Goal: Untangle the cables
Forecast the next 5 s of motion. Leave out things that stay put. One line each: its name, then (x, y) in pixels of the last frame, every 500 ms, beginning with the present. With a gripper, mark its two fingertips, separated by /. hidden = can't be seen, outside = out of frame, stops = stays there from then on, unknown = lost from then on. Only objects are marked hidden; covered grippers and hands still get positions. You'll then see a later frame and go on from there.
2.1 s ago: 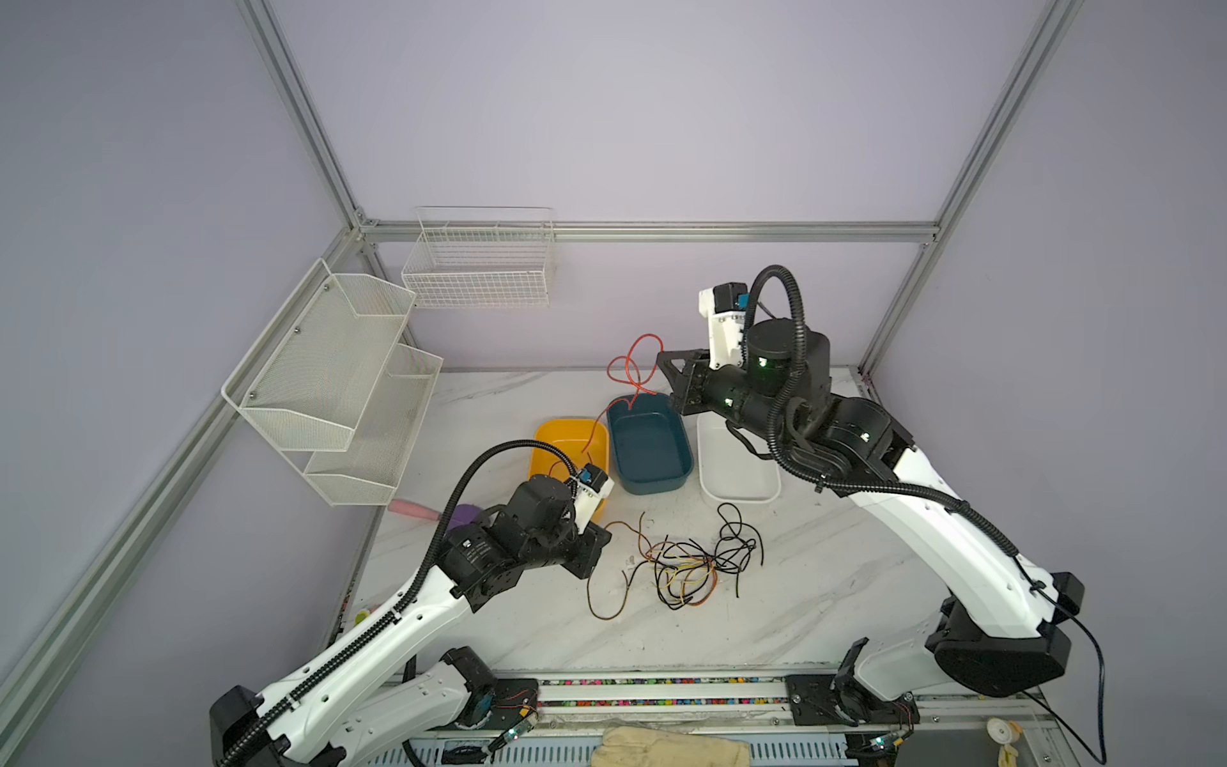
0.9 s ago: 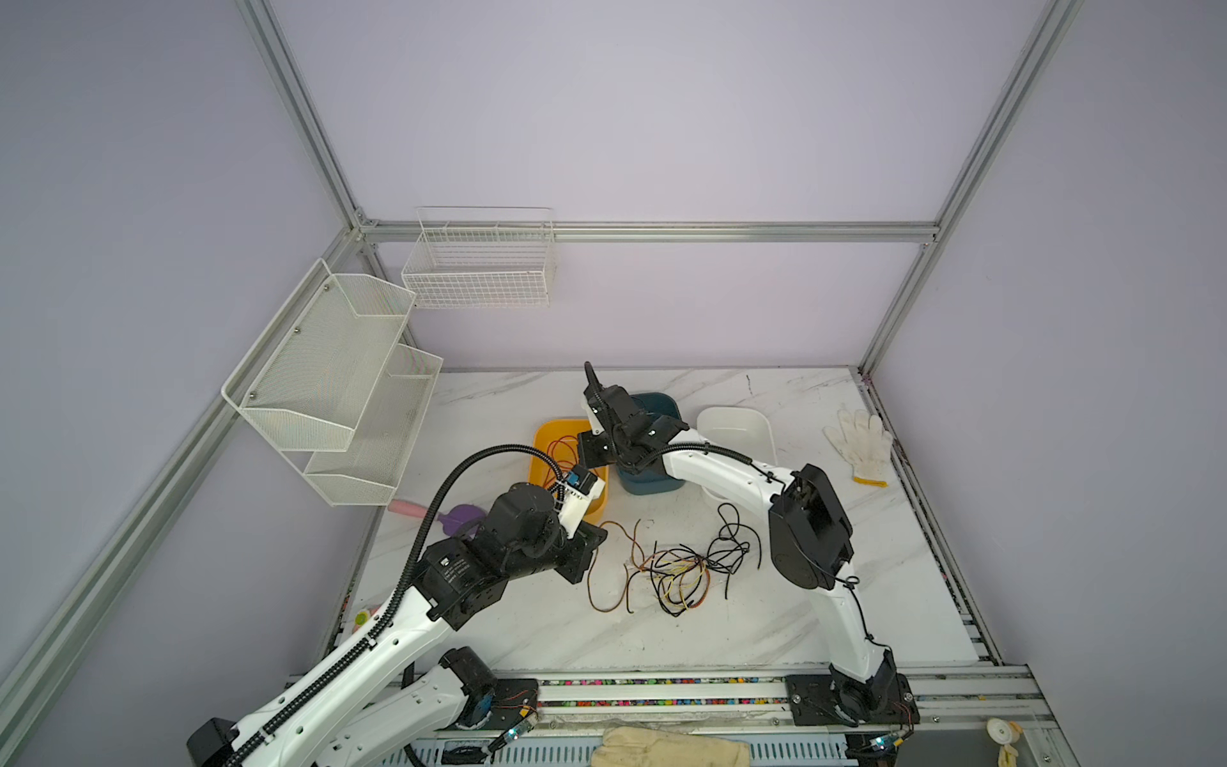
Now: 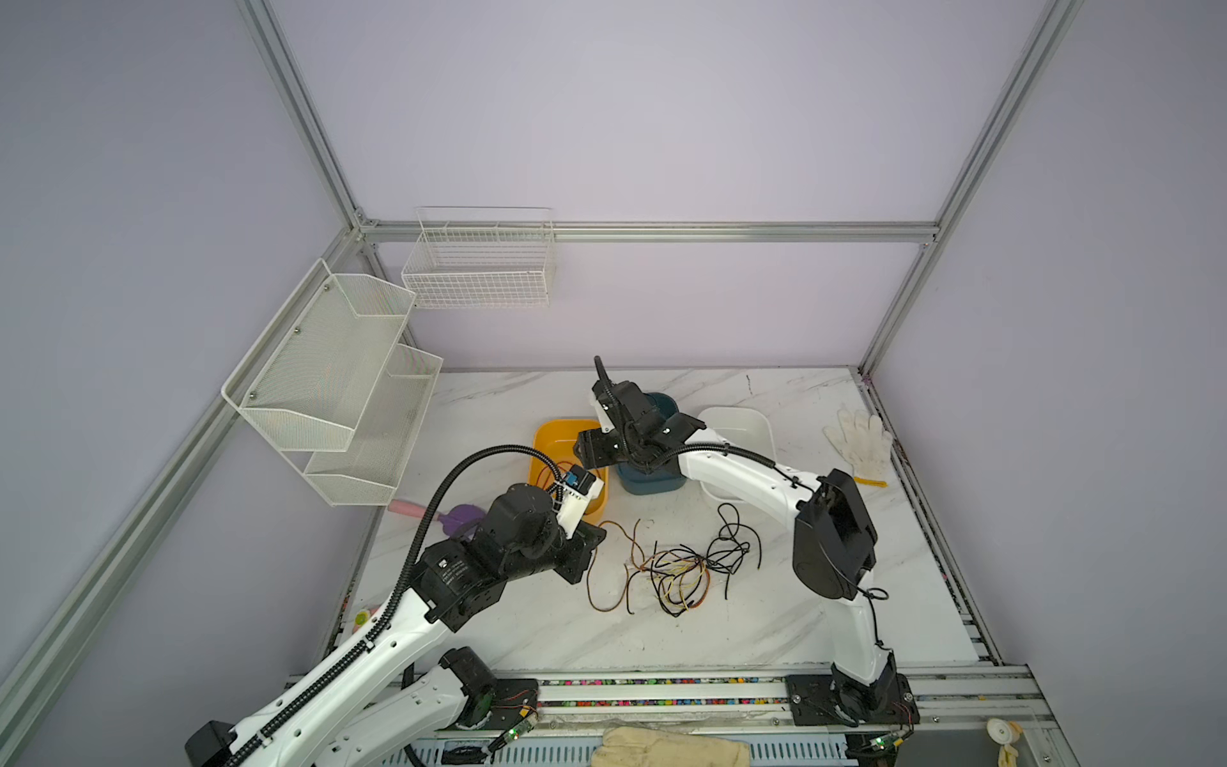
red cable: (619, 564) (619, 564) (619, 564) (619, 564) (619, 560) (608, 541) (598, 534) (590, 530) (588, 526) (587, 520) (588, 536)
red cable: (681, 575) (681, 575) (681, 575) (681, 575) (677, 571) (682, 553) (702, 548) (729, 532) (763, 501) (771, 484) (715, 540)
black cable bundle: (702, 560) (702, 560) (702, 560) (702, 560) (698, 558) (698, 551) (703, 550) (693, 554) (691, 551) (679, 545) (663, 548)
yellow cable: (679, 579) (679, 579) (679, 579) (679, 579) (681, 573) (681, 561) (678, 562) (661, 555) (676, 548) (680, 537) (657, 545)
robot's left gripper: (603, 533)/(605, 534) (602, 533)/(603, 534) (601, 532)/(603, 533) (601, 532)/(603, 533) (600, 531)/(601, 532) (578, 518)/(580, 519) (562, 516)/(564, 517) (550, 513)/(552, 513) (553, 515)/(555, 516) (550, 513)/(552, 514) (567, 517)/(569, 518)
robot's right gripper: (574, 449)/(602, 443) (631, 455)/(661, 452) (648, 529)/(668, 540) (653, 541)/(668, 556) (662, 549)/(662, 550) (701, 529)/(702, 530) (753, 526)/(753, 527) (798, 511)/(799, 512) (845, 453)/(846, 454) (856, 435)/(857, 435) (718, 523)/(723, 523)

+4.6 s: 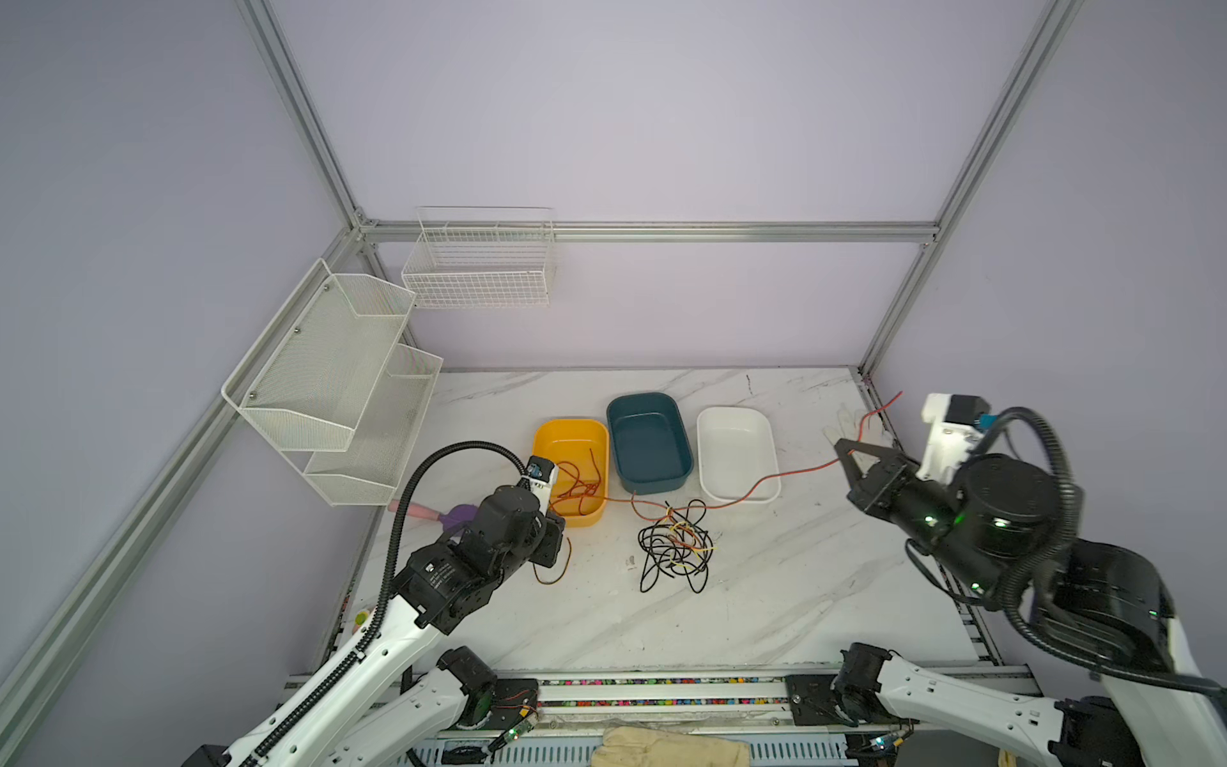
red cable: (587, 520) (588, 538) (589, 550) (590, 550) (589, 549) (586, 546) (564, 518) (563, 498) (562, 483) stops
red cable: (773, 481) (706, 549) (661, 595) (659, 598) (657, 596) (670, 593) (698, 586) (705, 582) stops
black cable bundle: (677, 545) (661, 548) (650, 550) (651, 551) (644, 552) (650, 550) (681, 546) (690, 544) (696, 537) stops
yellow cable: (681, 535) (653, 546) (635, 554) (636, 554) (631, 554) (637, 554) (668, 550) (677, 544) (687, 531) stops
robot's left gripper: (552, 514)/(554, 515) (570, 518)/(571, 519) (574, 520)/(576, 521) (577, 522)/(579, 523) (580, 524)/(581, 525) (574, 527)/(576, 528) (542, 523)/(544, 524) (564, 469)/(566, 470) (565, 434)/(566, 435) (569, 435)/(571, 435) (572, 446)/(574, 447)
robot's right gripper: (829, 445)/(830, 446) (709, 526)/(718, 527) (663, 522)/(681, 526) (617, 541)/(634, 549) (613, 532)/(630, 541) (627, 527)/(630, 529) (661, 522)/(663, 523) (672, 506)/(674, 507) (687, 497)/(688, 497) stops

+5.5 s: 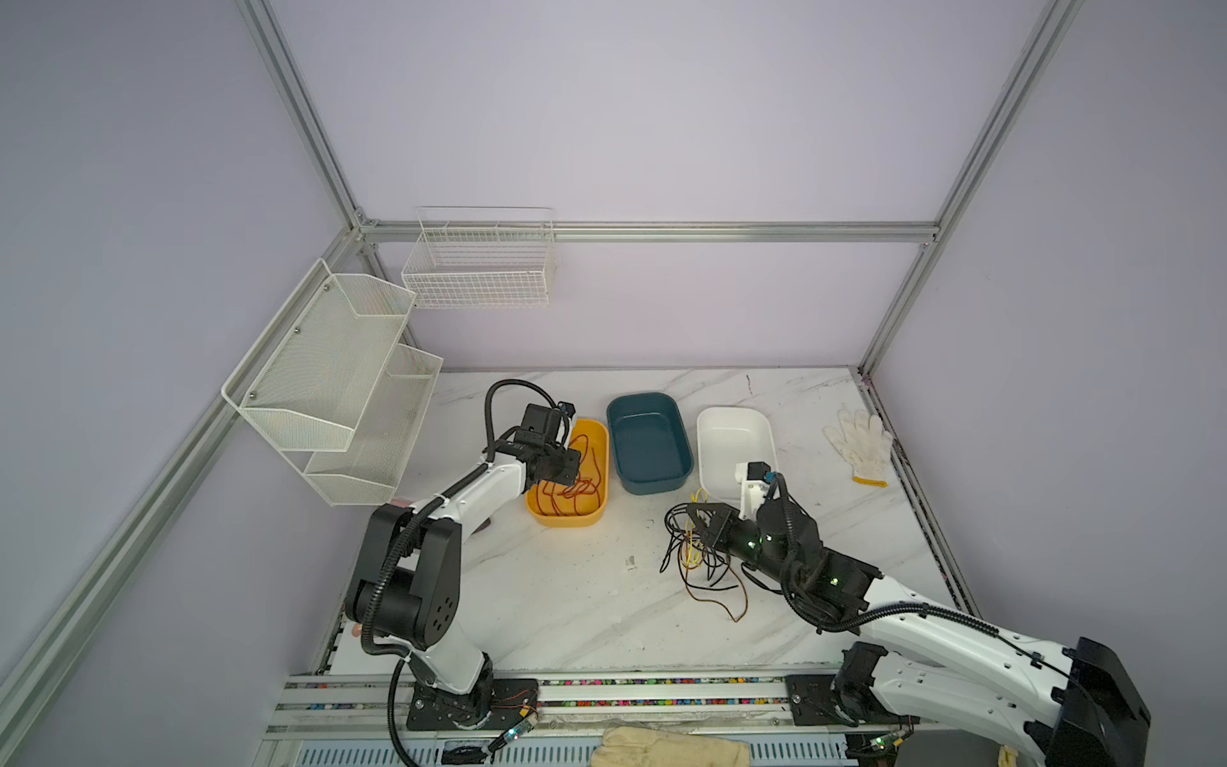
red cable: (715, 585) (717, 586) (719, 588) (717, 587) (709, 581) (709, 579) (706, 581) (702, 582) (698, 583) (693, 585) (667, 580)
black cable bundle: (702, 546) (702, 548) (702, 550) (700, 548) (693, 537) (693, 536) (691, 538) (687, 538) (682, 538) (678, 537) (686, 543)
yellow cable: (692, 537) (692, 538) (692, 539) (691, 536) (684, 525) (683, 522) (678, 523) (674, 525) (670, 527) (666, 529) (639, 523)
robot's left gripper: (565, 462)/(569, 463) (556, 461)/(568, 464) (547, 449)/(574, 453) (580, 460)/(611, 462) (648, 526)/(674, 532) (659, 550)/(680, 556) (655, 543)/(672, 548) (661, 547)/(667, 549) (657, 547)/(659, 547) (652, 546)/(653, 547) (645, 538)/(647, 539)
robot's right gripper: (689, 507)/(691, 507) (688, 509)/(689, 509) (688, 510)/(690, 511) (687, 510)/(688, 511) (679, 495)/(681, 496) (678, 493)/(680, 494) (672, 501)/(674, 502) (668, 506)/(670, 506) (663, 506)/(680, 508) (675, 525)/(688, 526) (674, 529)/(674, 530)

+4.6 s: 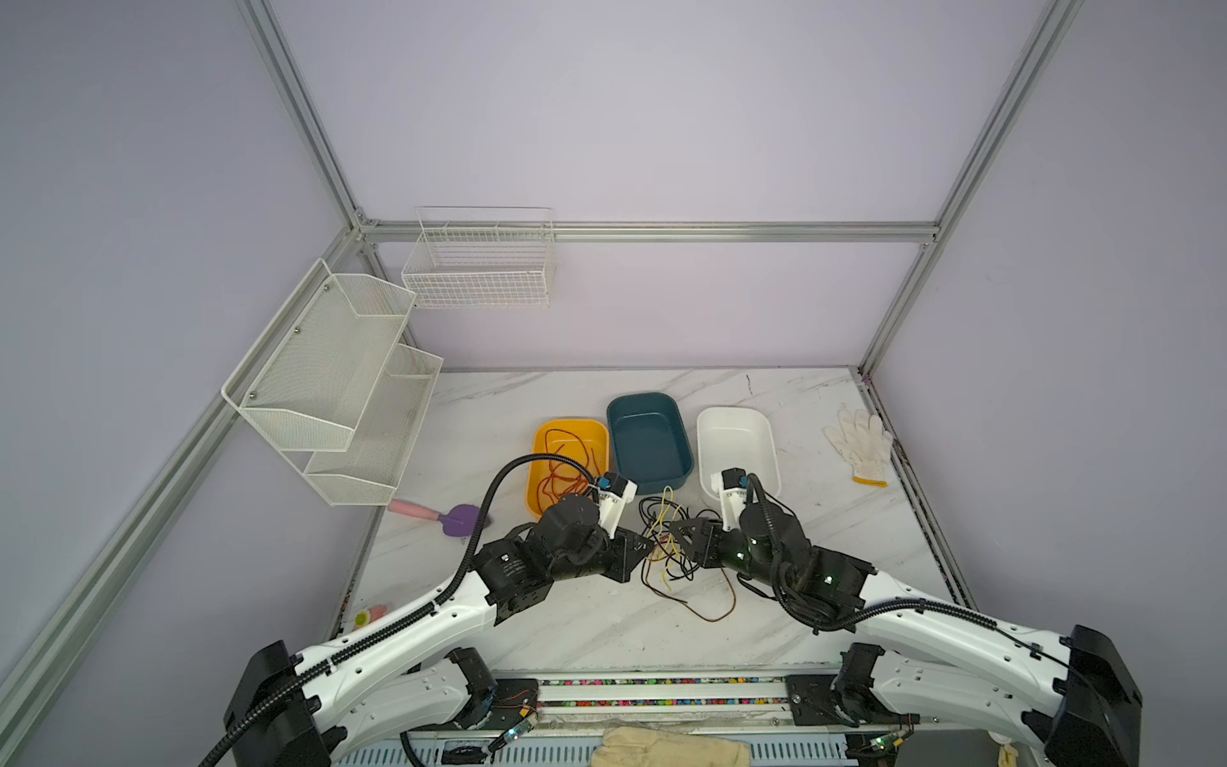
red cable: (692, 585) (661, 578) (630, 572) (603, 563) (601, 565) (614, 563) (623, 562) stops
black cable bundle: (677, 537) (688, 544) (699, 552) (705, 559) stops
yellow cable: (665, 529) (633, 521) (600, 513) (574, 510) (574, 510) (602, 502) (624, 499) stops
robot's left gripper: (651, 545)/(653, 546) (641, 538)/(643, 539) (597, 552)/(599, 552) (552, 544)/(554, 545) (561, 547)/(562, 548) (593, 535)/(594, 536) (603, 533)/(605, 534) stops
robot's right gripper: (670, 526)/(683, 527) (679, 529)/(680, 529) (722, 535)/(723, 535) (744, 540)/(745, 541) (721, 525)/(738, 528) (689, 523)/(704, 513) (650, 559)/(667, 542) (650, 548)/(663, 536) (657, 538)/(664, 533) (676, 521)/(676, 520) (655, 545)/(670, 531)

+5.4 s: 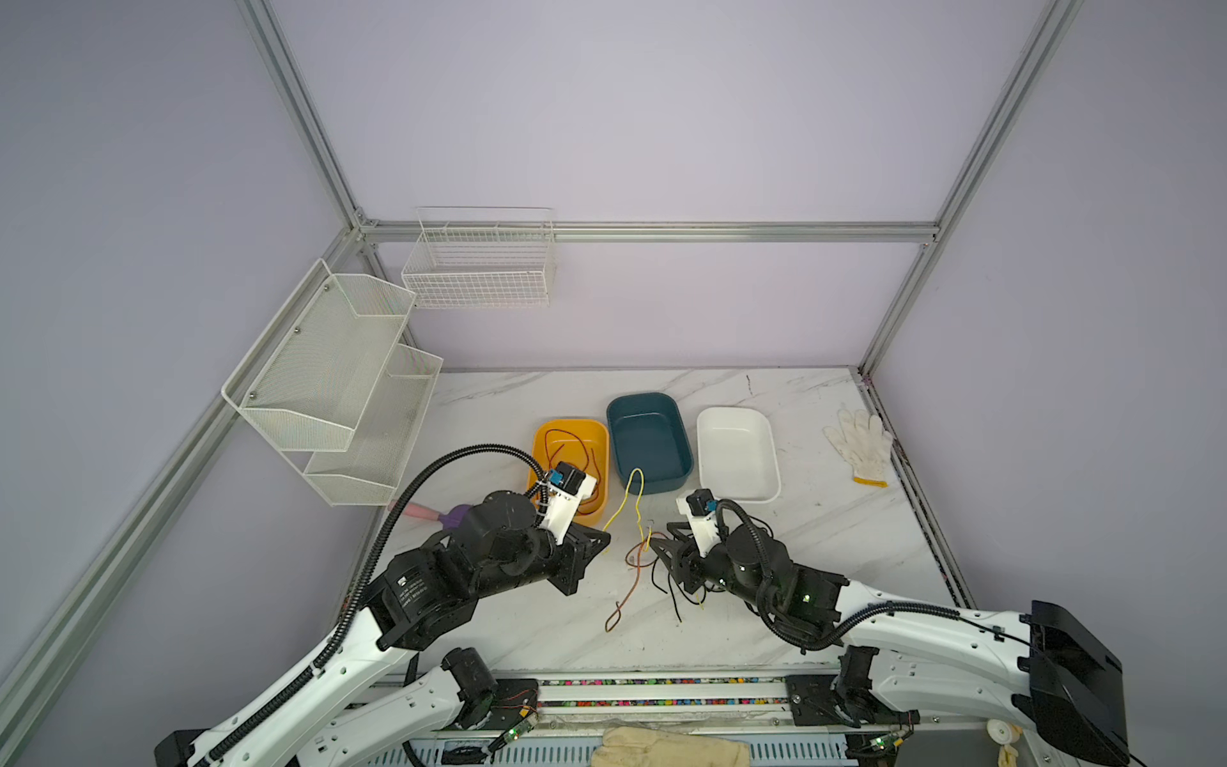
red cable: (635, 571) (669, 550) (704, 529) (738, 508) (796, 488) (817, 491) (810, 499) (799, 507) (789, 515) (724, 519) (632, 500)
yellow cable: (631, 500) (625, 507) (619, 513) (613, 520) (623, 501) (641, 454) (649, 440) (647, 444) stops
robot's left gripper: (608, 538)/(610, 539) (607, 539)/(609, 540) (596, 543)/(598, 545) (583, 549)/(585, 550) (596, 529)/(597, 530) (625, 468)/(627, 468) (638, 444)/(640, 444) (638, 451)/(642, 453) (626, 436)/(652, 443) (545, 426)/(601, 438) (471, 507)/(530, 510)
robot's right gripper: (651, 542)/(668, 527) (659, 524)/(661, 522) (698, 499)/(700, 498) (770, 480)/(771, 480) (829, 461)/(829, 462) (844, 461)/(845, 461) (853, 467)/(854, 467) (866, 477)/(867, 477) (841, 483)/(842, 483) (745, 490)/(746, 489) (652, 479)/(653, 479)

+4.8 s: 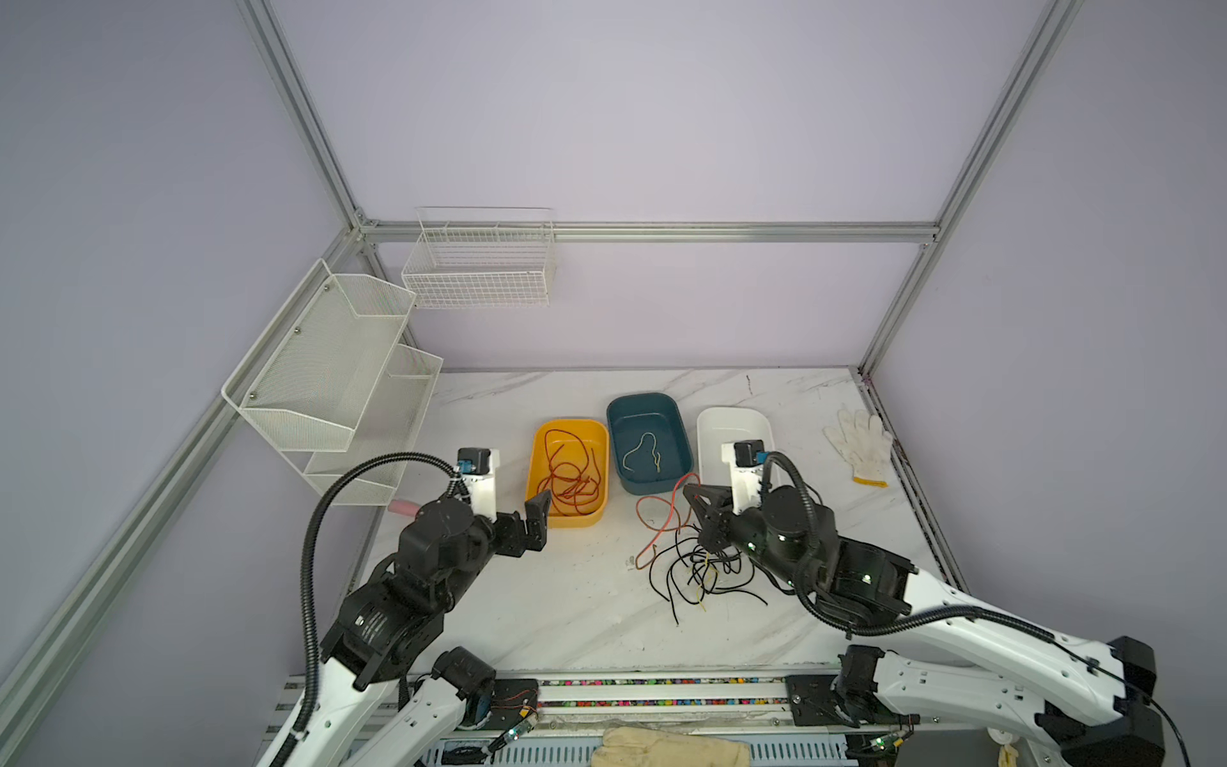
red cable: (663, 520) (585, 470) (573, 462) (567, 465) stops
robot's left gripper: (492, 487)/(550, 493) (466, 512)/(524, 511) (455, 517)/(515, 511) (458, 519)/(518, 512) (463, 519)/(522, 514) (470, 520)/(528, 516) (482, 523)/(539, 522) (494, 526)/(549, 528) stops
robot's right gripper: (685, 488)/(687, 487) (619, 450)/(621, 450) (588, 438)/(589, 438) (588, 452)/(590, 451) (585, 447)/(600, 445) (621, 430)/(654, 427) (685, 478)/(730, 476) (714, 524)/(756, 527) (706, 537)/(736, 539) (699, 532)/(714, 533) (702, 533)/(711, 534)

